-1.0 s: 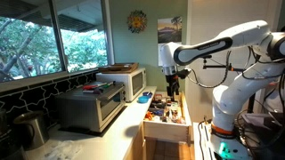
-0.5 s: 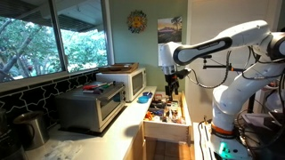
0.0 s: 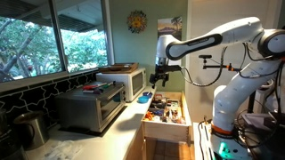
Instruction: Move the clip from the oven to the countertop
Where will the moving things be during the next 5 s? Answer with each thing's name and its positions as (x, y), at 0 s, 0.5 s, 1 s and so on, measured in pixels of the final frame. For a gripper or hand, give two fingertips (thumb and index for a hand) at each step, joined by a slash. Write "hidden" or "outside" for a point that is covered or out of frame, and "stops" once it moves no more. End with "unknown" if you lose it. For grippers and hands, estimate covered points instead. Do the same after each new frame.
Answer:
human hand: outside (265, 84)/(262, 87) (261, 84)/(259, 87) (264, 85)/(259, 88) (265, 87)/(260, 90) (265, 91)/(260, 95) (265, 96)/(259, 100) (264, 97)/(259, 101) (263, 99)/(258, 102) (271, 90)/(268, 94) (278, 82)/(279, 87)
gripper: (163, 87)/(154, 89) (158, 83)/(148, 84) (151, 83)/(140, 81) (140, 76)/(131, 72) (138, 76)/(129, 71) (131, 77)/(122, 72) (124, 80)/(118, 76) (122, 82)/(115, 78) (120, 83)/(114, 79) (117, 84)/(116, 83) (118, 81)/(117, 81)

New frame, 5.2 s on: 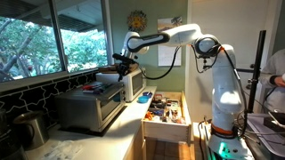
black binder clip: (120, 80) (120, 88) (120, 97) (120, 105) (116, 114) (111, 122) (108, 128) (106, 134) (104, 139) (104, 144) (104, 145)
human hand: (281, 78)/(283, 84) (280, 79)/(280, 83) (279, 79)/(277, 83) (278, 80)/(275, 83) (276, 80)/(273, 83) (274, 80)/(271, 83) (272, 79)/(268, 82) (269, 78)/(265, 81) (267, 76)/(262, 79) (266, 76)/(261, 78) (266, 68)/(262, 71)
gripper: (121, 80)/(120, 80) (129, 80)/(127, 80) (128, 86)/(126, 86) (122, 105)/(120, 105) (119, 107)/(118, 107) (113, 116)/(112, 116) (112, 131)/(110, 132) (111, 131)/(110, 132) (107, 134)/(105, 134) (107, 140)/(105, 140) (107, 139)/(100, 139)

